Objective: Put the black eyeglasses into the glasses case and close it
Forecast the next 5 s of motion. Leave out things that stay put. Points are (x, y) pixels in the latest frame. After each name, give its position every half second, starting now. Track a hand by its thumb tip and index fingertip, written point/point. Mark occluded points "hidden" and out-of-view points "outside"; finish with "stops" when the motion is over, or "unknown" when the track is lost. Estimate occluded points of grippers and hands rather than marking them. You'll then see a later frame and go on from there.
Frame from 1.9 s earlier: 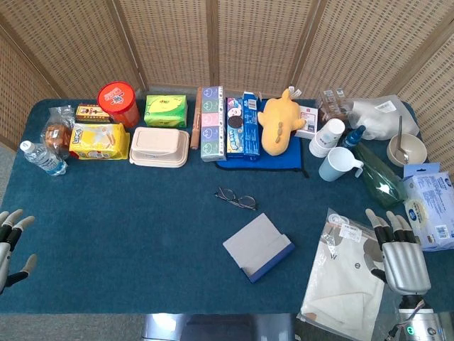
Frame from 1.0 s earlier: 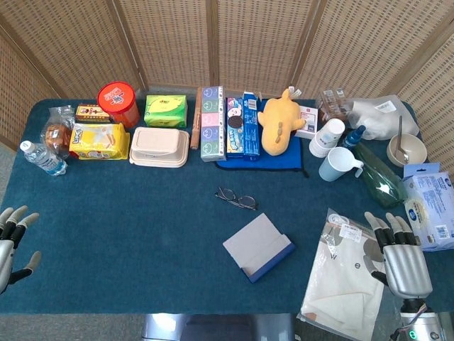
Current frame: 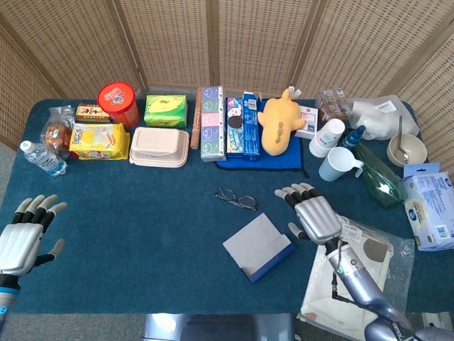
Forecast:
black eyeglasses: (236, 199) (236, 199) (236, 199) (238, 197) (238, 196) (236, 196) (233, 194) (232, 197) (236, 209) (253, 229) (262, 242)
left robot hand: (62, 241)/(65, 205) (63, 237)/(67, 202) (55, 237)/(58, 201) (54, 236)/(57, 201) (51, 236)/(54, 202) (47, 238)/(49, 202) (40, 239)/(41, 204) (38, 239)/(39, 204) (40, 237)/(41, 202) (43, 235)/(45, 199) (43, 236)/(45, 200)
right robot hand: (290, 225)/(277, 193) (250, 218)/(236, 188) (235, 215)/(220, 188) (243, 205)/(230, 181) (244, 202)/(233, 180) (241, 201)/(230, 182) (236, 199)/(227, 182) (233, 200)/(226, 186) (237, 211)/(231, 197) (258, 226)/(251, 213) (264, 240)/(257, 224)

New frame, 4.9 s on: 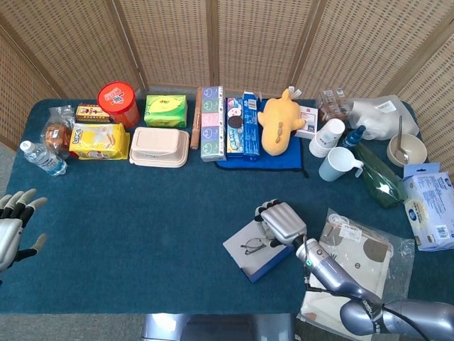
black eyeglasses: (262, 242) (262, 242) (262, 242) (262, 242) (262, 242) (261, 242) (257, 246) (256, 247) (257, 249) (260, 251) (263, 252)
left robot hand: (44, 235)/(46, 200) (40, 237)/(41, 201) (42, 238)/(43, 202) (44, 239)/(45, 203) (45, 239)/(47, 203) (46, 240)/(48, 203) (44, 240)/(46, 204) (43, 241)/(45, 206) (40, 243)/(41, 207) stops
right robot hand: (265, 240)/(258, 224) (261, 237)/(253, 224) (272, 236)/(261, 214) (282, 235)/(269, 207) (283, 240)/(271, 216) (283, 246)/(272, 224) (278, 250)/(269, 227) (273, 253)/(260, 226) (265, 260)/(250, 234) (264, 265)/(254, 241) (264, 270)/(257, 246)

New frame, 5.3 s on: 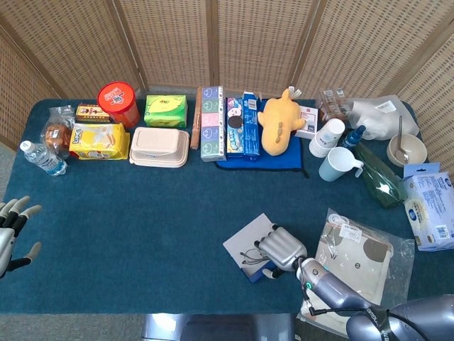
black eyeglasses: (263, 252) (265, 254) (267, 256) (269, 256) (270, 256) (270, 256) (270, 256) (272, 254) (277, 247) (284, 232) (291, 216)
blue and grey folding glasses case: (259, 247) (259, 247) (259, 248) (260, 248) (261, 249) (261, 249) (261, 249) (264, 246) (268, 241) (274, 226) (279, 212)
left robot hand: (38, 244)/(40, 207) (38, 245)/(39, 209) (36, 246)/(37, 210) (37, 245)/(39, 209) (38, 241)/(39, 204) (38, 234)/(39, 196) (37, 237)/(38, 199) stops
right robot hand: (265, 271)/(258, 248) (255, 274)/(244, 249) (253, 277)/(243, 254) (254, 278)/(245, 254) (251, 281)/(238, 249) (244, 287)/(225, 243) (242, 281)/(222, 237) (251, 278)/(229, 234) (259, 276)/(237, 233) (271, 260)/(251, 217) (278, 241)/(259, 198)

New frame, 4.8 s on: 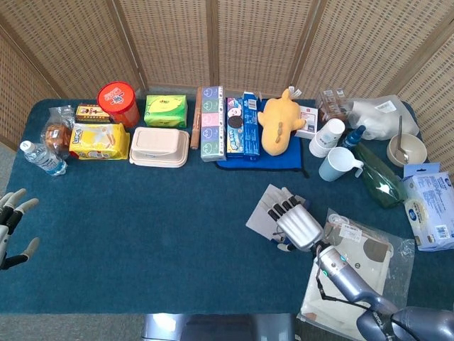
black eyeglasses: (289, 219) (293, 211) (294, 208) (294, 208) (295, 210) (296, 210) (296, 210) (296, 210) (295, 211) (282, 217) (268, 239)
blue and grey folding glasses case: (278, 215) (281, 208) (282, 205) (282, 205) (284, 208) (284, 209) (284, 209) (284, 209) (283, 209) (272, 222) (265, 247)
left robot hand: (37, 239)/(37, 201) (35, 240)/(35, 202) (31, 243)/(31, 204) (29, 244)/(29, 205) (33, 243)/(32, 205) (36, 242)/(36, 203) (40, 242)/(40, 204) (43, 243)/(43, 204) (40, 244)/(41, 205) (36, 246)/(36, 206) (31, 247)/(31, 208)
right robot hand: (279, 246)/(261, 203) (277, 233)/(257, 190) (280, 224)/(259, 180) (283, 223)/(264, 184) (287, 231)/(269, 191) (291, 219)/(283, 170) (296, 217)/(298, 172) (303, 222)/(309, 180) (298, 219)/(302, 179) (277, 223)/(277, 183) (258, 247)/(247, 205)

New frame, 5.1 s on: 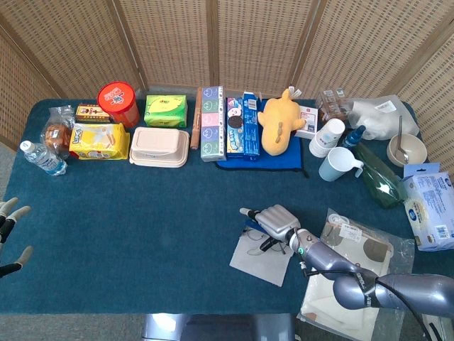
black eyeglasses: (265, 244) (264, 261) (268, 275) (265, 283) stops
blue and grey folding glasses case: (264, 253) (265, 268) (268, 282) (270, 290) (270, 294) stops
right robot hand: (254, 252)/(241, 210) (252, 272)/(239, 226) (256, 286)/(241, 239) (253, 294)/(236, 247) (258, 293)/(242, 245) (268, 291)/(254, 243) (274, 294)/(261, 247) (271, 289)/(258, 239) (279, 294)/(260, 241) (297, 313)/(277, 264) (295, 327)/(275, 278)

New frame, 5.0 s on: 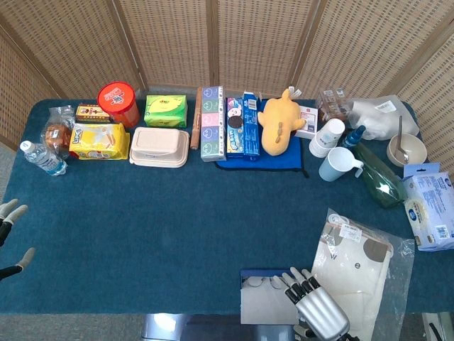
black eyeglasses: (265, 282) (265, 282) (265, 282) (265, 282) (265, 279) (264, 271) (262, 268) (261, 266) (258, 263) (255, 256) hidden
blue and grey folding glasses case: (270, 297) (270, 297) (270, 297) (270, 297) (269, 293) (267, 282) (267, 278) (264, 276) (260, 270) (256, 256) (255, 249)
left robot hand: (33, 249)/(26, 207) (20, 255)/(12, 212) (9, 262)/(1, 219) (4, 266)/(0, 223) (1, 269)/(0, 227) outside outside outside outside (1, 274)/(0, 232) (4, 274)/(0, 233)
right robot hand: (295, 327)/(275, 278) (287, 333)/(266, 284) (280, 334)/(257, 289) (276, 331)/(253, 289) (275, 325)/(250, 286) (272, 309)/(248, 278) (270, 301)/(258, 283) (269, 297)/(258, 286) (264, 288)/(253, 278) (259, 271)/(249, 257) (260, 256)/(249, 237)

